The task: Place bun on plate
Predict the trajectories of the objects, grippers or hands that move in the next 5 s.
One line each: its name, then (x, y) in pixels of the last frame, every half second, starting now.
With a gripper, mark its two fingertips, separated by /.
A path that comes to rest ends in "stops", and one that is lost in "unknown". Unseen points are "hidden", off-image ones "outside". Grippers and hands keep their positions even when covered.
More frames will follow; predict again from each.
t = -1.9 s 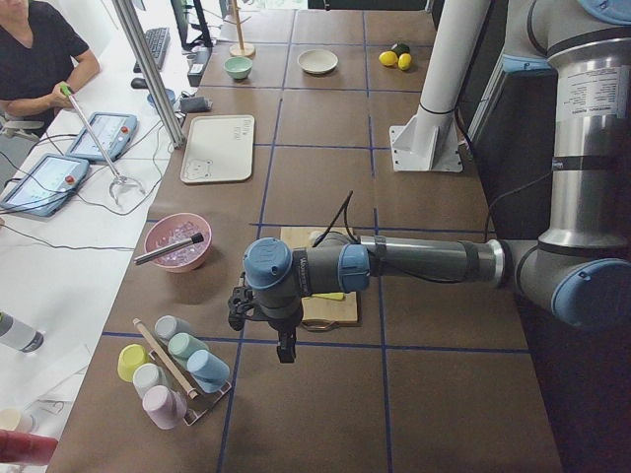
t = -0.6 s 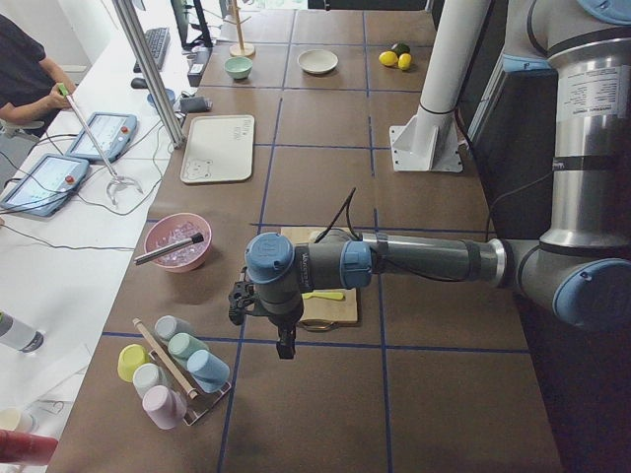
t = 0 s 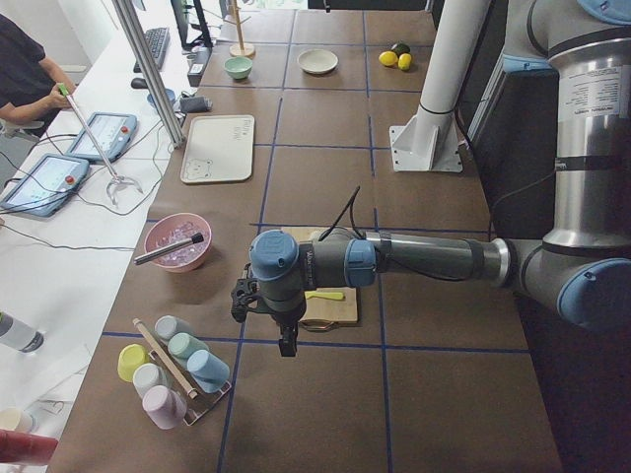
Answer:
cream round plate: (317, 61) (317, 61) (317, 61) (317, 61) (316, 62) (316, 63) (313, 63) (306, 74) (295, 107) (298, 122) (301, 137)
robot's left gripper: (292, 350)/(296, 313) (292, 349)/(296, 312) (292, 349)/(296, 312) (291, 346)/(295, 310) (290, 344)/(295, 308) (290, 342)/(295, 306) (291, 342)/(295, 306) (292, 343)/(296, 306) (292, 341)/(296, 305) (292, 336)/(296, 299) (291, 334)/(296, 298)
robot's right gripper: (328, 11)/(326, 3) (327, 19)/(324, 12) (323, 34)/(322, 27) (320, 47)/(320, 40) (320, 51)/(320, 45) (319, 52)/(320, 49) (315, 51)/(315, 50) (302, 59)/(302, 59) (303, 94)/(303, 94) (309, 123)/(309, 123) (311, 128)/(311, 128)

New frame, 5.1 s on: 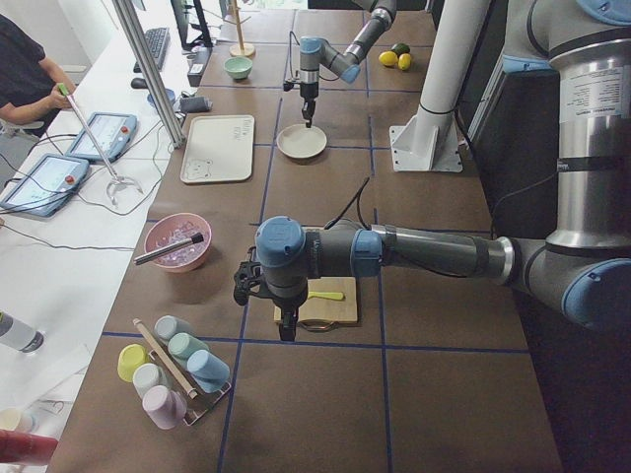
small white bun: hidden hidden hidden hidden (319, 239) (319, 239) (319, 239) (319, 239) (319, 239) (319, 239) (316, 209)
robot's left gripper: (291, 334)/(296, 298) (293, 326)/(298, 290) (287, 298)/(295, 265) (297, 261)/(303, 233) (303, 245)/(310, 222) (313, 248)/(321, 227) (317, 249)/(324, 228) (317, 251)/(324, 230) (318, 251)/(325, 232) (319, 249)/(324, 237) (318, 235)/(320, 230)
robot's right gripper: (311, 128)/(312, 128) (307, 127)/(311, 122) (297, 90)/(304, 85) (303, 59)/(306, 53) (307, 47)/(307, 40) stops

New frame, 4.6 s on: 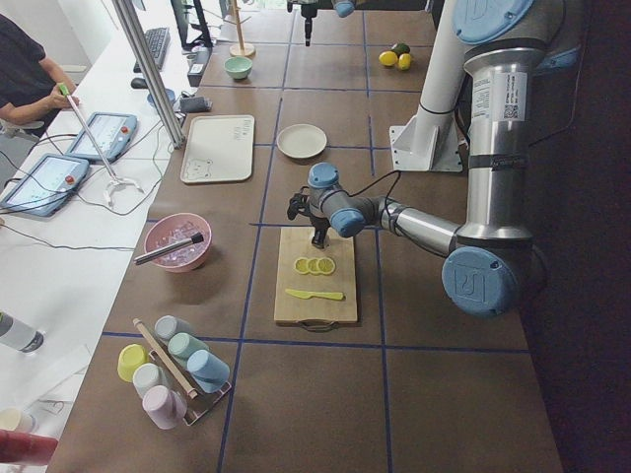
small white bun: (319, 239) (316, 203) (312, 167) (308, 142) (303, 132) (304, 138) stops
robot's left gripper: (320, 249)/(324, 237) (316, 228)/(318, 224) (307, 176)/(308, 171) (306, 142)/(306, 138) (305, 139)/(305, 136) (306, 145)/(306, 141) (306, 148)/(306, 142) (305, 146)/(306, 133) (300, 139)/(302, 123) (293, 152)/(300, 136) (270, 208)/(284, 188)
robot's right gripper: (309, 46)/(309, 38) (309, 46)/(309, 38) (309, 46)/(309, 38) (309, 46)/(310, 38) (310, 45)/(310, 38) (310, 45)/(311, 37) (310, 45)/(311, 38) (310, 45)/(311, 38) (310, 44)/(311, 37) (310, 41)/(310, 34) (312, 33)/(311, 25)

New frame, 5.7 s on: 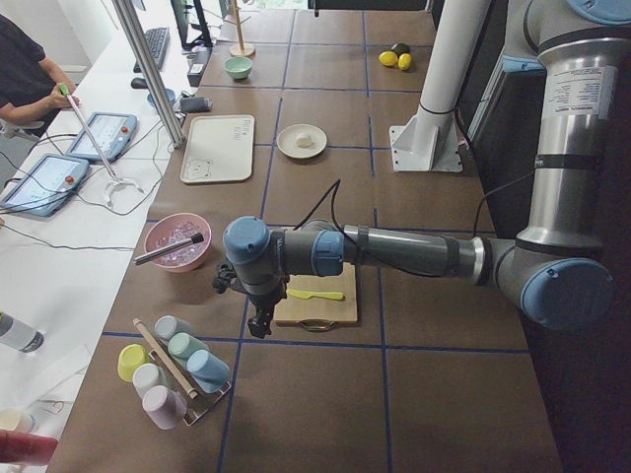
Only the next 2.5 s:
robot's left gripper: (269, 336)/(283, 303) (280, 348)/(290, 313) (286, 347)/(289, 311) (284, 352)/(288, 316) (286, 356)/(290, 320) (287, 355)/(292, 319)

